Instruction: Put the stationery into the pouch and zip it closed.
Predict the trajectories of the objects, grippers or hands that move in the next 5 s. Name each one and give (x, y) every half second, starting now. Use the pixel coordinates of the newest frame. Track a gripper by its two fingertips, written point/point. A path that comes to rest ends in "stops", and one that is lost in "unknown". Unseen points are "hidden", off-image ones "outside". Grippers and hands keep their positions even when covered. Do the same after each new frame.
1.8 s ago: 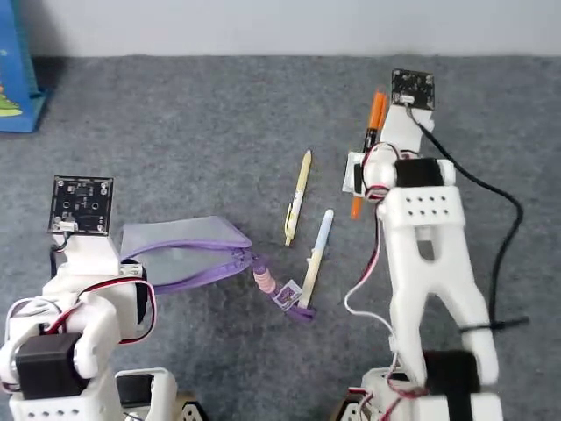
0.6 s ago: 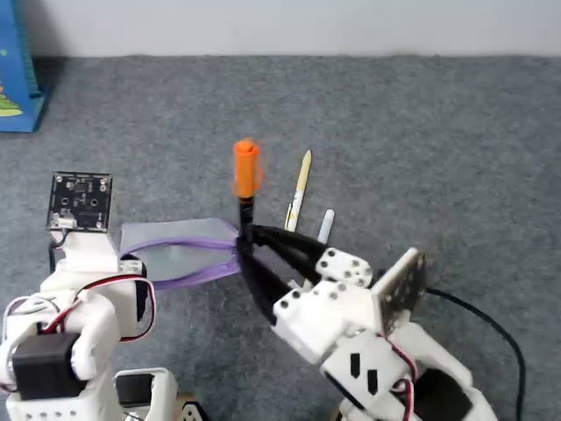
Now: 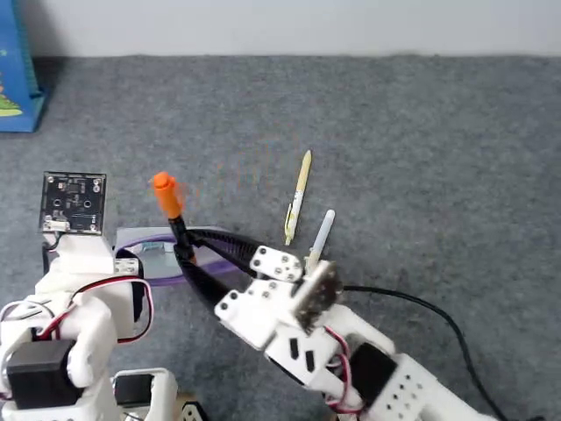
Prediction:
orange and black marker: (179, 221) (169, 248) (156, 249) stops
blue and cream pen: (314, 257) (307, 254) (308, 253) (308, 253) (308, 253) (308, 253) (315, 261) (323, 264) (305, 253) (280, 247) (254, 240)
right gripper: (177, 247)/(187, 232) (177, 257)/(201, 224) (236, 239)/(262, 210) (322, 220)/(357, 221) (313, 225)/(347, 226) (315, 228)/(344, 233) (328, 225)/(339, 229) (334, 223)/(346, 226) (313, 211)/(331, 207) (288, 216)/(306, 208) (263, 221)/(280, 210)

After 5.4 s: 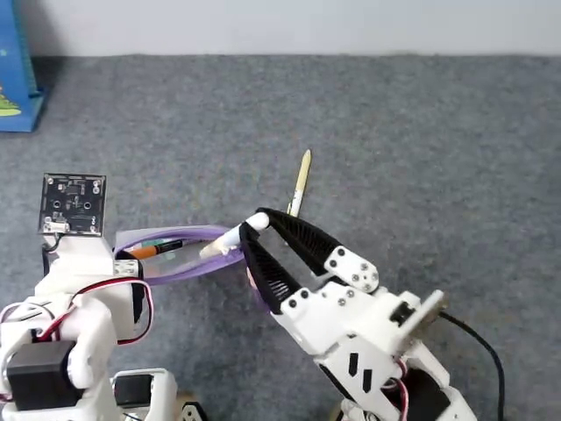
blue and cream pen: (234, 235) (212, 241) (189, 247) (167, 253) stops
yellow pen: (297, 197) (297, 197) (297, 197) (297, 197) hidden hidden (325, 209) (353, 259) (360, 272) stops
right gripper: (244, 225)/(259, 210) (262, 223)/(279, 213) (279, 222)/(299, 216) (297, 220)/(319, 219) (291, 214)/(311, 214) (290, 207)/(306, 208) (321, 211)/(331, 211) (348, 256)/(359, 254) (351, 263)/(372, 261) (347, 249)/(371, 247) (352, 241)/(362, 240)

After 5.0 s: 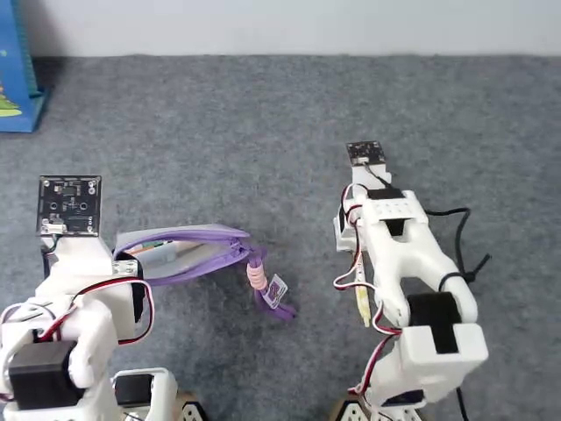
yellow pen: (360, 272) (353, 283) (326, 264) (287, 243) (239, 219) (204, 230) (189, 250) (189, 251) (181, 259) (171, 259) (171, 259)
right gripper: (352, 241)/(362, 240) (344, 248)/(355, 247) (316, 239)/(331, 235) (278, 232)/(302, 223) (230, 210)/(256, 200) (199, 220)/(227, 196) (205, 245)/(235, 208) (235, 250)/(248, 234) (188, 248)/(192, 242) (245, 259)/(252, 253) (252, 278)/(286, 256)

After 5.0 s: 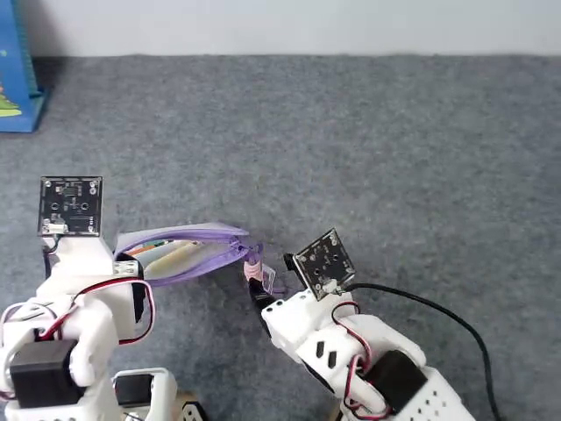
purple mesh zipper pouch: (180, 253) (180, 253) (180, 253) (182, 252) (201, 261) (224, 261) (238, 257) (254, 255) (287, 255) (302, 250) (341, 242)
orange and black marker: (154, 246) (154, 246) (154, 246) (155, 246) hidden (200, 267) (231, 272) (254, 276) (273, 272) (277, 269) (303, 268)
blue and cream pen: (167, 253) (167, 253) (167, 253) (167, 253) (184, 263) (209, 271) (237, 271) (259, 275) (280, 275) (283, 269) (312, 264)
yellow pen: (171, 259) (171, 259) (171, 259) (172, 259) (193, 267) (225, 266) (243, 270) (261, 276) (284, 276) (288, 271) (321, 259)
green glue stick: (156, 243) (156, 243) (156, 243) (156, 243) hidden (198, 259) hidden hidden (261, 285) (266, 281) (283, 271)
left gripper: (114, 254)/(121, 254) (114, 254)/(121, 254) (115, 254)/(122, 254) (118, 253)/(126, 253) (112, 253)/(182, 264) (118, 265)/(198, 288) (136, 254)/(209, 277) (152, 214)/(220, 233) (193, 232)/(258, 265) (214, 219)/(273, 253) (220, 228)/(278, 263)
right gripper: (252, 278)/(286, 256) (243, 272)/(272, 252) (252, 266)/(274, 253) (265, 257)/(282, 249) (278, 246)/(296, 235) (289, 229)/(309, 213) (297, 231)/(316, 211) (309, 269)/(329, 256) (344, 269)/(364, 261) (376, 278)/(396, 274) (387, 285)/(406, 280)

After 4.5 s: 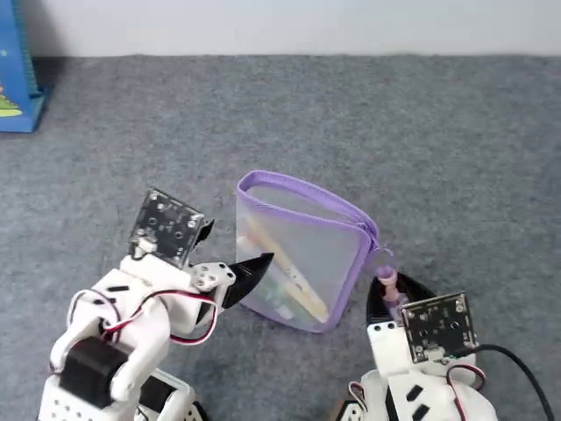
purple mesh zipper pouch: (302, 250) (341, 242) (314, 236) (302, 235) (303, 235) (279, 224) (290, 222) (288, 217) (280, 211) (269, 209) (237, 198)
orange and black marker: (277, 269) (303, 268) (282, 261) (274, 257) (276, 257) (262, 244) (266, 242) (264, 239) (258, 234) (252, 233) hidden
blue and cream pen: (283, 269) (312, 264) (290, 258) (281, 256) (282, 255) (266, 244) (273, 240) (270, 236) (264, 232) (257, 230) hidden
yellow pen: (288, 271) (321, 259) (296, 253) (288, 251) (288, 250) (270, 244) (277, 239) (275, 234) (269, 229) (262, 229) (235, 219)
green glue stick: (266, 281) (283, 271) (270, 267) (265, 268) (265, 268) (253, 258) (258, 251) (257, 247) (252, 244) (246, 244) hidden
left gripper: (214, 219)/(273, 253) (220, 228)/(278, 263) (245, 254)/(295, 294) (275, 262)/(325, 310) (283, 250)/(331, 291) (255, 241)/(306, 275) (238, 241)/(273, 260) (244, 237)/(281, 255) (255, 232)/(300, 253) (255, 238)/(304, 261) (237, 238)/(274, 257)
right gripper: (376, 278)/(396, 274) (387, 285)/(406, 280) (346, 286)/(367, 280) (332, 295)/(352, 285) (333, 294)/(355, 287) (337, 293)/(352, 285) (337, 293)/(352, 285) (339, 292)/(350, 286) (340, 291)/(349, 287) (341, 290)/(348, 288) (334, 286)/(341, 283)

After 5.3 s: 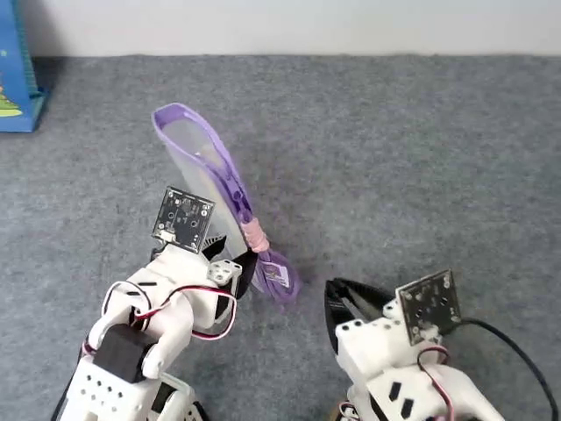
purple mesh zipper pouch: (215, 189) (220, 194) (226, 200) (242, 201) (265, 199) (279, 205) (288, 216) (288, 216) (289, 218) stops
orange and black marker: hidden hidden hidden hidden (250, 224) (251, 224) (253, 224) (253, 224) (256, 225) (260, 228) (261, 227)
blue and cream pen: hidden hidden hidden hidden (252, 217) (255, 220) (260, 226) (260, 226) (263, 227) (268, 229) (269, 228)
yellow pen: (216, 210) (224, 214) (232, 218) (242, 218) (253, 217) (260, 220) (266, 226) (266, 226) (269, 227) (274, 229) (276, 226)
left gripper: (226, 235)/(254, 250) (234, 244)/(258, 260) (241, 253)/(262, 270) (243, 257)/(265, 273) (242, 259)/(267, 272) (236, 260)/(272, 279) (229, 260)/(280, 291) (263, 252)/(303, 292) (278, 246)/(312, 285) (282, 241)/(313, 273) (285, 238)/(307, 262)
right gripper: (329, 282)/(336, 280) (299, 276)/(318, 263) (270, 269)/(301, 245) (273, 264)/(302, 243) (297, 260)/(317, 249) (307, 258)/(325, 251) (307, 257)/(329, 249) (307, 257)/(329, 249) (308, 269)/(330, 260) (311, 289)/(333, 279) (307, 296)/(323, 287)

